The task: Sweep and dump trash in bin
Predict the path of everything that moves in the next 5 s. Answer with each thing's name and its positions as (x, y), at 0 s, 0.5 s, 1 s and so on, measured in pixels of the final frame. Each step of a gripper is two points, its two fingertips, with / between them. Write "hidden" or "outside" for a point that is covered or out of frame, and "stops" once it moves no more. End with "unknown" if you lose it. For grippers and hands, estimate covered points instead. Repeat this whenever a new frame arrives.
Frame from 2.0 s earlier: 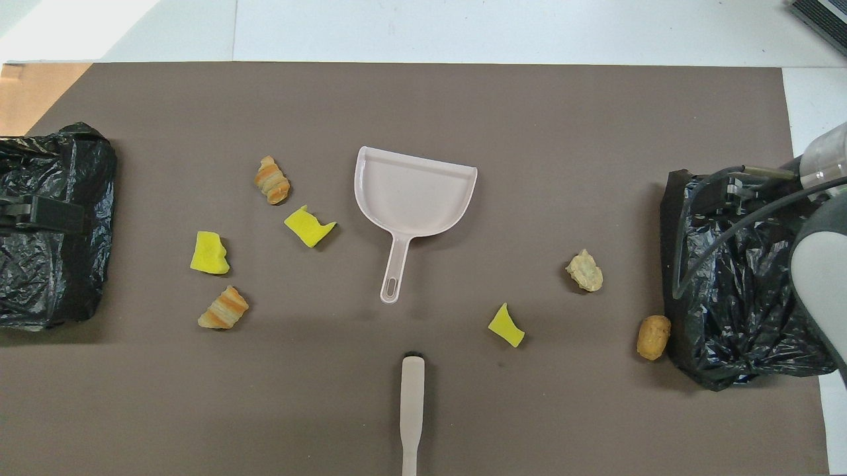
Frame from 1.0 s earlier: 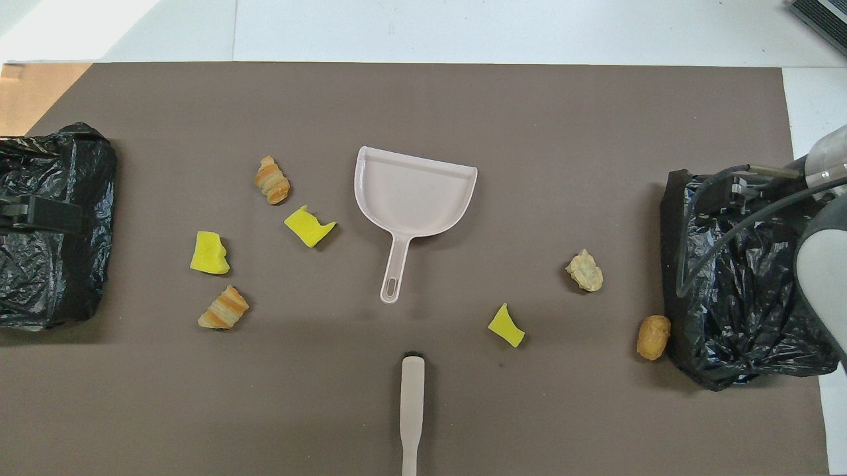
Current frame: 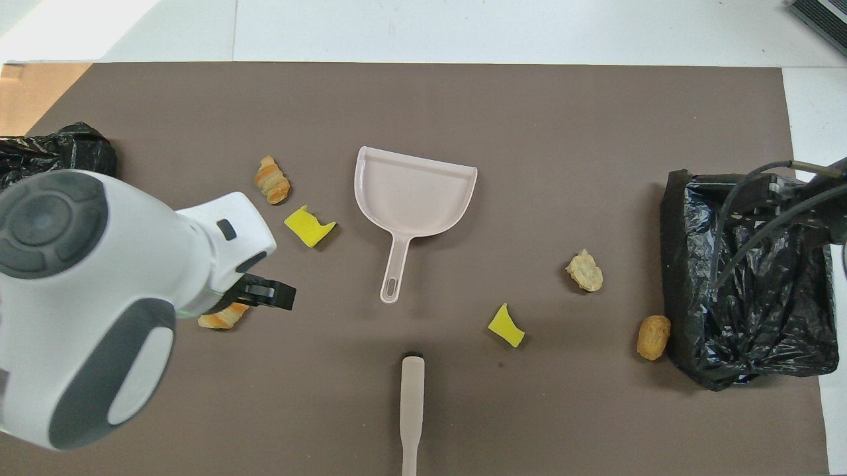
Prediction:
beige hand brush: (412, 431) (412, 431) (412, 431) (412, 431) (412, 431) (413, 431) (417, 429) (384, 409) (331, 360) (295, 321) (237, 249)
robot's left gripper: (318, 330)/(256, 317) (418, 414)/(363, 404) outside/(389, 465) outside/(390, 472) outside/(399, 472) outside/(403, 472) (418, 470)/(404, 467) (371, 437)/(356, 438) (327, 389)/(312, 389) (267, 343)/(252, 341) (237, 289)/(221, 287)
robot's right gripper: (800, 239)/(729, 219) (682, 201)/(620, 189) (554, 202)/(500, 193) (495, 213)/(446, 198) (438, 231)/(392, 217) (428, 231)/(382, 219) (421, 234)/(383, 224) (420, 230)/(378, 216) (416, 240)/(373, 225) (413, 248)/(376, 234) (400, 239)/(385, 234)

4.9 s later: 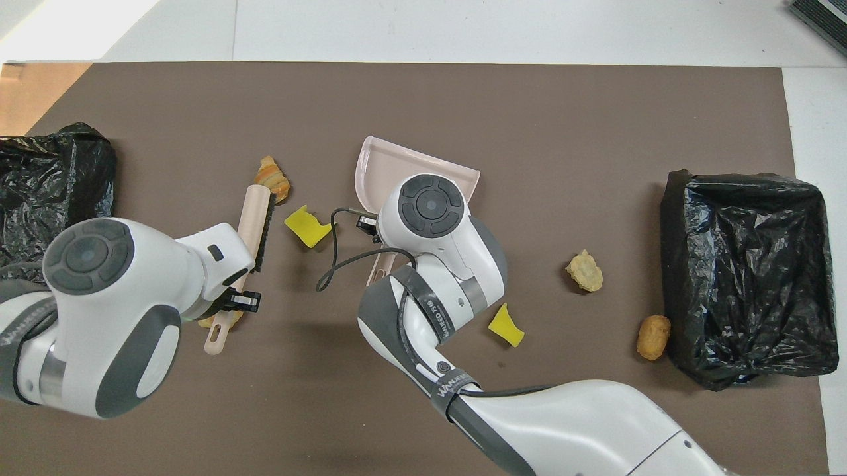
pale pink dustpan: (413, 197) (412, 188) (421, 209) (433, 214) (445, 220) (453, 219) (459, 228) (462, 262) (461, 270) (456, 254) (445, 245)
beige hand brush: (241, 262) (227, 216) (209, 196) (201, 194) (194, 192) (165, 187) (145, 177) (179, 173) (230, 196) (248, 225) (261, 249)
striped croissant piece: (273, 180) (273, 180) (273, 180) (273, 180) (273, 180) (273, 180) (273, 180) (273, 180) (279, 188) (290, 209) (300, 226)
yellow sponge scrap: (310, 227) (310, 227) (310, 227) (310, 227) (310, 227) (310, 227) (310, 227) (310, 227) (310, 227) (319, 235) (331, 243)
robot's left gripper: (240, 303)/(224, 301) (226, 257)/(211, 255) (207, 237)/(191, 236) (200, 239)/(184, 239) (199, 237)/(184, 237) (155, 221)/(139, 222) (156, 206)/(140, 207) (202, 214)/(188, 212) (224, 235)/(212, 229) (230, 258)/(218, 251) (253, 284)/(239, 280)
robot's right gripper: (400, 241)/(385, 236) (406, 238)/(389, 234) (449, 260)/(431, 266) (476, 254)/(465, 268) (503, 237)/(498, 254) (508, 202)/(509, 219) (513, 231)/(515, 248) (508, 265)/(510, 284) (511, 262)/(508, 280) (516, 247)/(512, 264) (488, 244)/(484, 260)

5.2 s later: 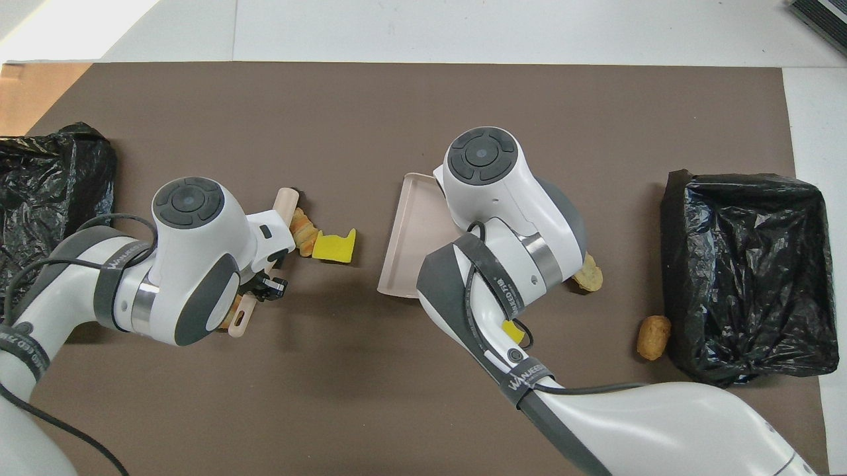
beige hand brush: (267, 258) (287, 269) (368, 281) (321, 271) (284, 283) (205, 333) (210, 330) (237, 299) (227, 281) (216, 276) (240, 274)
striped croissant piece: (303, 231) (320, 240) (391, 249) (370, 252) (369, 253) (366, 251) stops
striped croissant piece: (224, 309) hidden hidden hidden hidden hidden hidden (274, 264) (273, 264) (273, 263) (284, 261)
yellow sponge scrap: (335, 246) (353, 255) (413, 265) (412, 267) (410, 268) (408, 271) stops
yellow sponge scrap: hidden hidden (209, 253) (209, 253) (209, 253) hidden (209, 253) (249, 229) (260, 221) (262, 218) (276, 219)
robot's left gripper: (261, 294)/(247, 291) (323, 313)/(309, 310) (371, 317)/(357, 315) (331, 306)/(316, 308) (272, 318)/(257, 325) (221, 363)/(206, 371) (233, 364)/(219, 372) (258, 331)/(244, 337) (259, 308)/(244, 313) (228, 311)/(212, 315) (280, 305)/(266, 308)

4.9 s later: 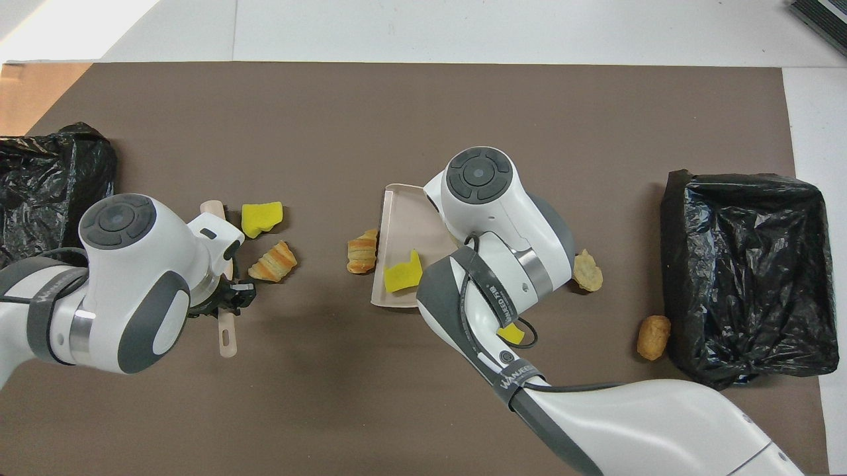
beige hand brush: (221, 274) (291, 278) (371, 295) (371, 295) (321, 271) (352, 288) (364, 299) (345, 293) (366, 291) (348, 281) (340, 281)
striped croissant piece: (361, 251) (366, 250) (422, 242) (428, 241) stops
striped croissant piece: (273, 263) (318, 257) (394, 259) (401, 259) (397, 263) (406, 265) stops
yellow sponge scrap: (404, 274) (405, 274) (423, 276) (425, 278) stops
yellow sponge scrap: (262, 218) (317, 220) (388, 224) (387, 225) (383, 226) (396, 232) (393, 234) (369, 233) (372, 235) (374, 235) (386, 236)
robot's left gripper: (261, 305)/(246, 308) (346, 321)/(332, 323) (396, 332)/(381, 334) (388, 331)/(373, 334) (337, 307)/(322, 311) (356, 318)/(341, 318) (369, 336)/(355, 335) (341, 329)/(326, 329) (380, 324)/(365, 324) (360, 315)/(345, 317) (338, 314)/(324, 315)

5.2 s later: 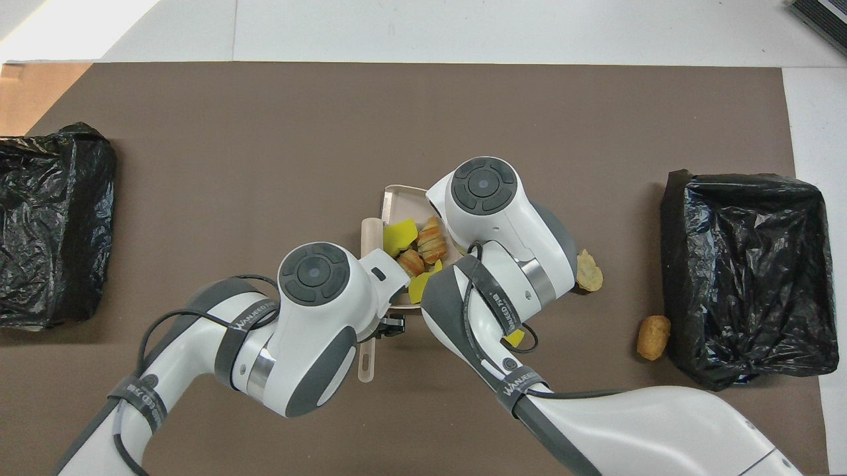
pale pink dustpan: (426, 250) (426, 250) (458, 238) (526, 215) (633, 205) (733, 229) (789, 253) (809, 264) (823, 265) (835, 264) (824, 248)
beige hand brush: (371, 295) (349, 284) (325, 275) (323, 278) (365, 322) (365, 366) stops
striped croissant piece: (433, 241) (435, 239) (466, 228) (534, 204) (638, 196) (738, 219) (797, 239) (817, 246) (804, 246) (758, 244) (748, 243)
striped croissant piece: (406, 268) (404, 271) (433, 260) (500, 239) (602, 232) (700, 256) (760, 278) (785, 288) (772, 288) (715, 284) (715, 284)
yellow sponge scrap: (427, 283) (427, 283) (460, 273) (530, 253) (636, 248) (738, 274) (802, 295) (827, 304) (813, 307) (770, 306) (774, 308)
yellow sponge scrap: (400, 237) (402, 234) (432, 222) (500, 198) (602, 188) (699, 212) (755, 236) (772, 247) (763, 250) (732, 256) (716, 258)
robot's left gripper: (374, 328)/(360, 328) (361, 321)/(346, 321) (332, 310)/(318, 313) (334, 308)/(320, 311) (385, 359)/(371, 362) (376, 399)/(362, 402) (374, 341)/(326, 360) (326, 274)/(275, 293) (238, 234)/(183, 237) (159, 249)/(94, 239) (146, 253)/(77, 247)
robot's right gripper: (479, 247)/(477, 264) (479, 247)/(478, 264) (490, 245)/(488, 261) (585, 215)/(584, 232) (707, 207)/(706, 225) (821, 238)/(821, 257) outside outside outside outside outside

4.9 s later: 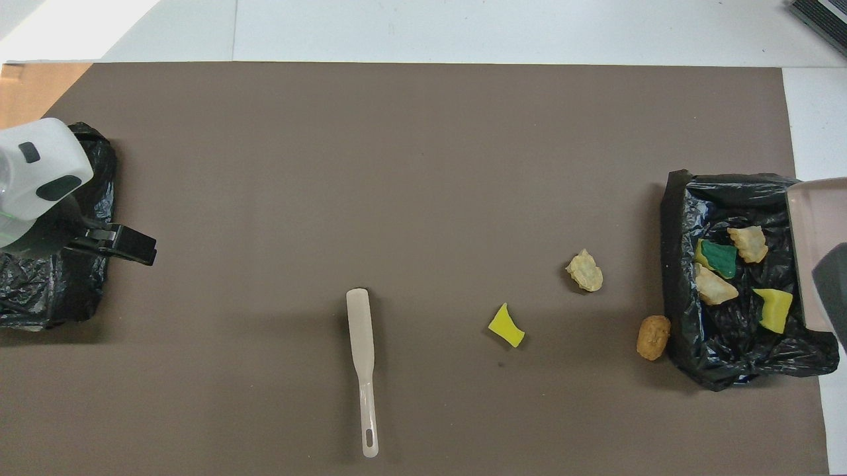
pale pink dustpan: (844, 258) (767, 219) (646, 178) (512, 164) (420, 168) (368, 177) (363, 191) (360, 198) (365, 198) (370, 195) (371, 194)
robot's left gripper: (147, 255)/(78, 246) (147, 251)/(77, 249) (149, 251)/(79, 249) (119, 226)/(47, 226) (125, 216)/(53, 210) (105, 217)/(33, 214) (108, 228)/(35, 224) stops
robot's right gripper: outside outside (691, 218)/(677, 233) (533, 212)/(515, 216) (408, 218)/(389, 216) (365, 233)/(348, 231) (367, 242)/(350, 241) (369, 244)/(352, 244) (374, 240)/(356, 240) (408, 217)/(380, 214) (502, 173)/(450, 158)

